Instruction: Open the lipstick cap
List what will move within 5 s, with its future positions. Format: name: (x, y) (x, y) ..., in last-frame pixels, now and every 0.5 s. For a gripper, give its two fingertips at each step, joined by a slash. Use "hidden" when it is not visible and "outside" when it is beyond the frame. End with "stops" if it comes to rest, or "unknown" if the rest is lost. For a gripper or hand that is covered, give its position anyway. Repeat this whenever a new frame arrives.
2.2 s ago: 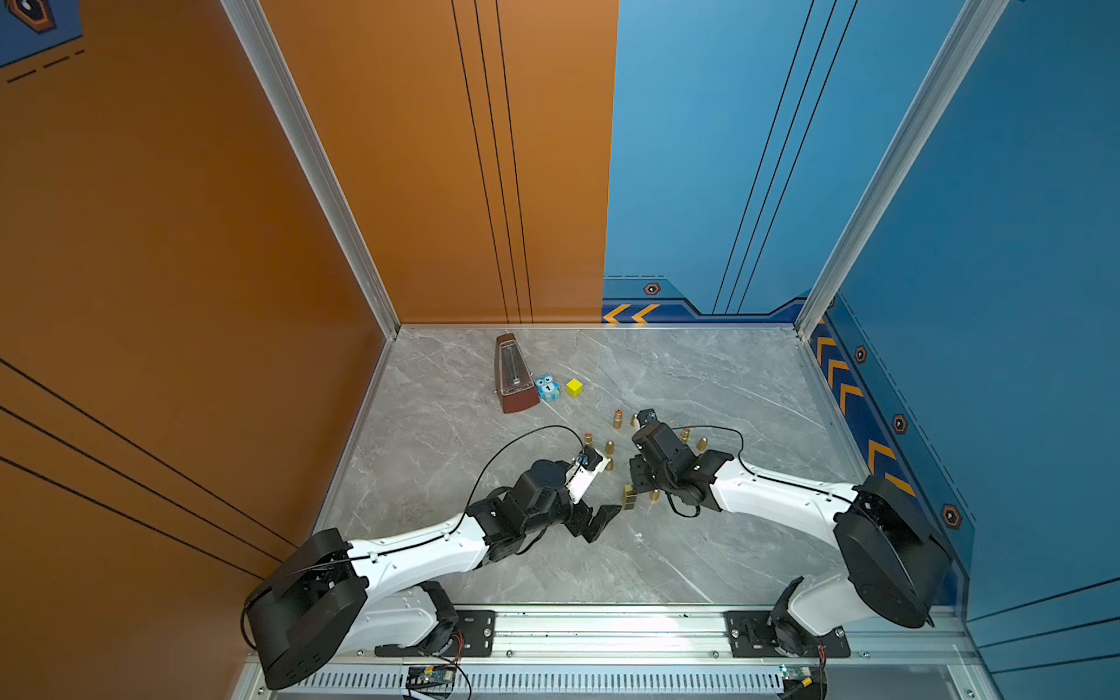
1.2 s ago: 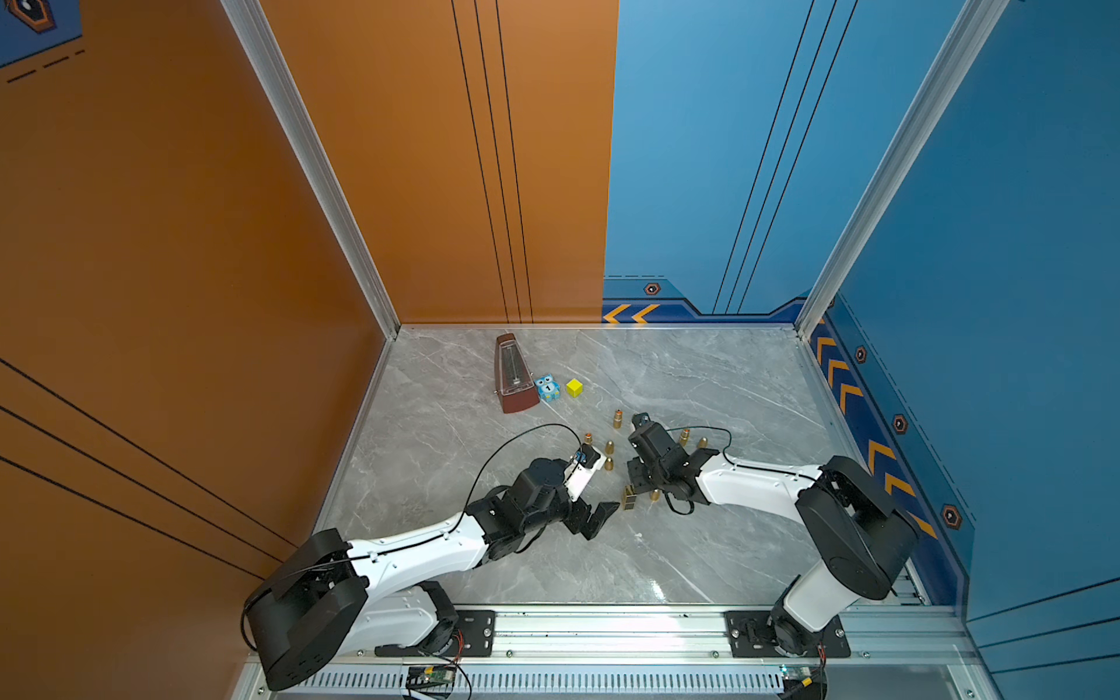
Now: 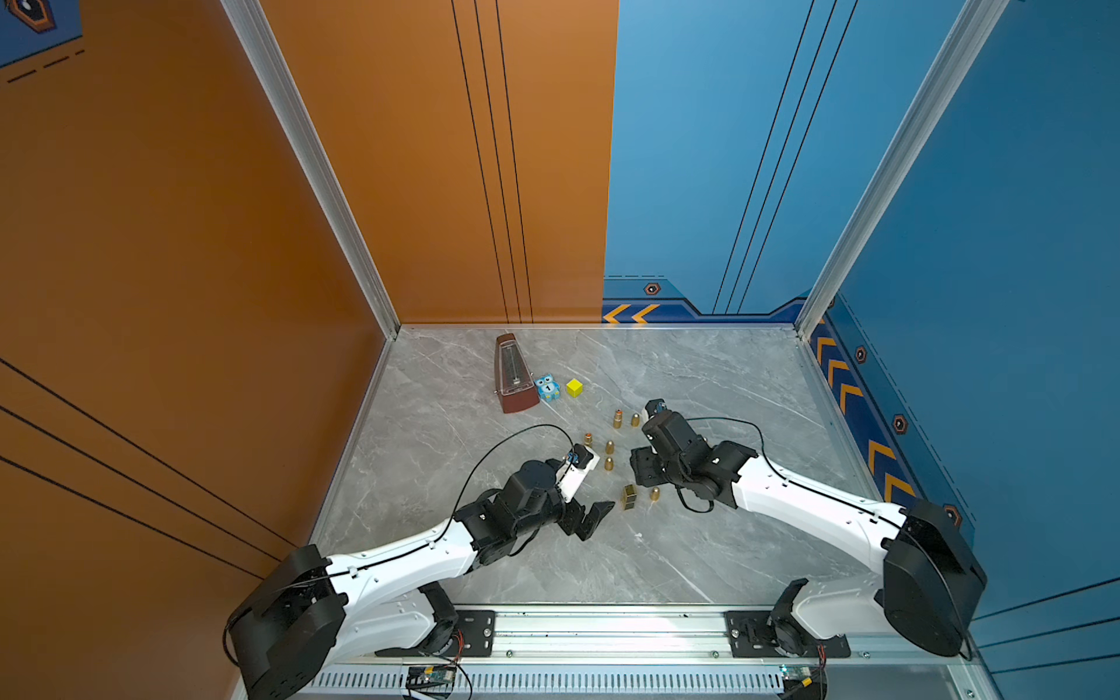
robot's left gripper: (581, 471)/(612, 504) (577, 484)/(609, 519) (571, 481)/(604, 515) (567, 481)/(601, 515) (565, 481)/(599, 516) (578, 484)/(606, 519) (602, 488)/(619, 512) (614, 500)/(620, 510) (613, 496)/(619, 506) (611, 499)/(617, 509) (605, 505)/(611, 515)
robot's right gripper: (632, 462)/(660, 456) (614, 487)/(648, 480) (615, 498)/(639, 493) (623, 495)/(636, 492) (621, 495)/(631, 493) (614, 490)/(624, 489) (610, 495)/(619, 496) (611, 494)/(620, 495) (612, 491)/(626, 491) (615, 489)/(624, 489) (628, 475)/(637, 474)

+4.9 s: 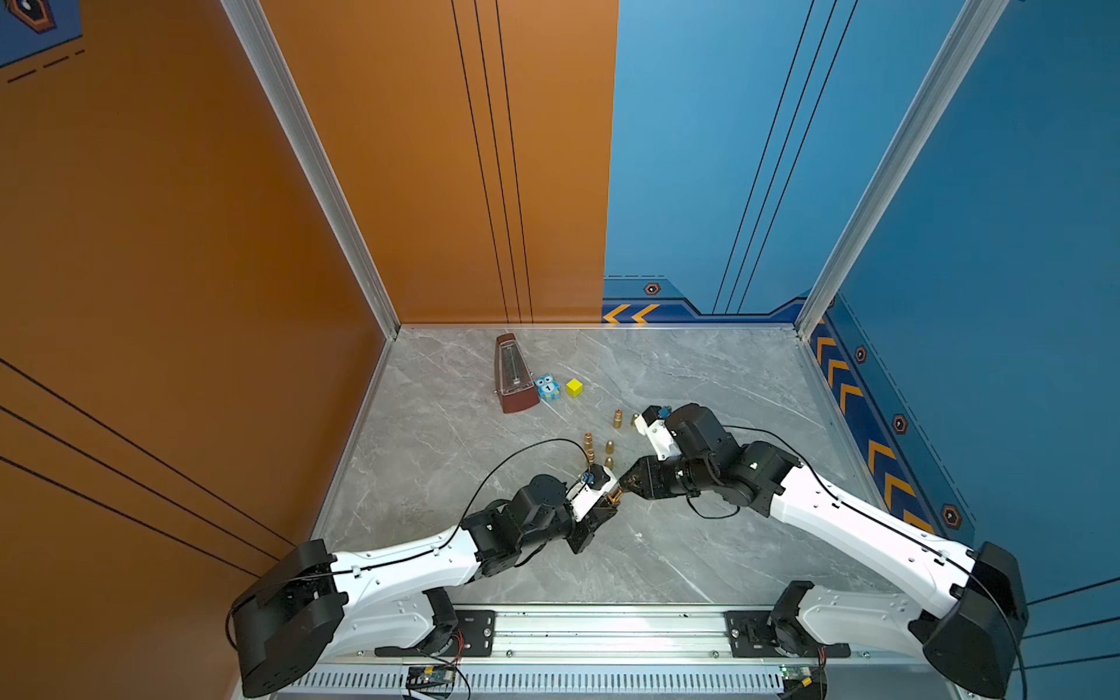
gold lipstick cap: (623, 485) hidden hidden hidden hidden hidden (658, 535) (658, 535) (658, 535) (658, 535) hidden
gold lipstick body with red tip: (613, 495) (597, 494) (581, 494) (583, 494) (583, 494) (591, 496) (605, 497) hidden hidden (614, 513) hidden
robot's left gripper: (608, 502)/(615, 512) (588, 504)/(595, 513) (577, 499)/(584, 508) (577, 500)/(584, 508) (577, 501)/(584, 509) (583, 502)/(591, 511) (600, 505)/(607, 514) (607, 508)/(613, 518) (607, 508)/(613, 518) (603, 500)/(617, 521) (576, 485)/(606, 524)
robot's right gripper: (622, 482)/(630, 481) (636, 490)/(645, 489) (646, 533)/(656, 531) (651, 537)/(662, 535) (645, 536)/(667, 534) (650, 514)/(679, 515) (614, 510)/(642, 510) (604, 506)/(621, 507) (602, 508)/(610, 508) (607, 506)/(616, 506) (619, 508)/(629, 506)

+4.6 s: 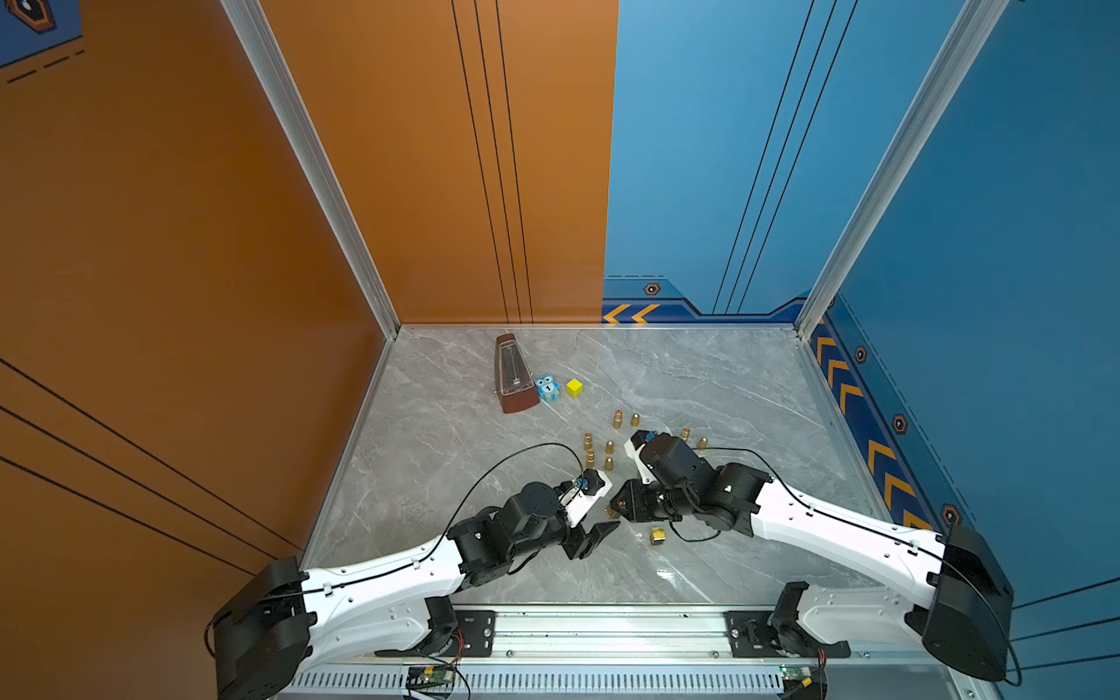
gold lipstick body with red tip: (614, 513) hidden hidden hidden hidden hidden hidden (628, 534) stops
robot's left gripper: (599, 495)/(618, 524) (571, 486)/(603, 524) (556, 490)/(589, 523) (550, 488)/(585, 519) (544, 484)/(580, 513) (475, 426)/(523, 433) (406, 433)/(451, 424) (419, 429)/(463, 424) (440, 422)/(483, 422) (433, 424)/(476, 420) unknown
robot's right gripper: (612, 505)/(621, 505) (619, 515)/(629, 513) (620, 530)/(630, 527) (620, 535)/(633, 530) (611, 533)/(641, 522) (702, 424)/(753, 434) (787, 426)/(833, 451) (753, 414)/(797, 428) (734, 423)/(778, 430) (735, 420)/(779, 427) unknown

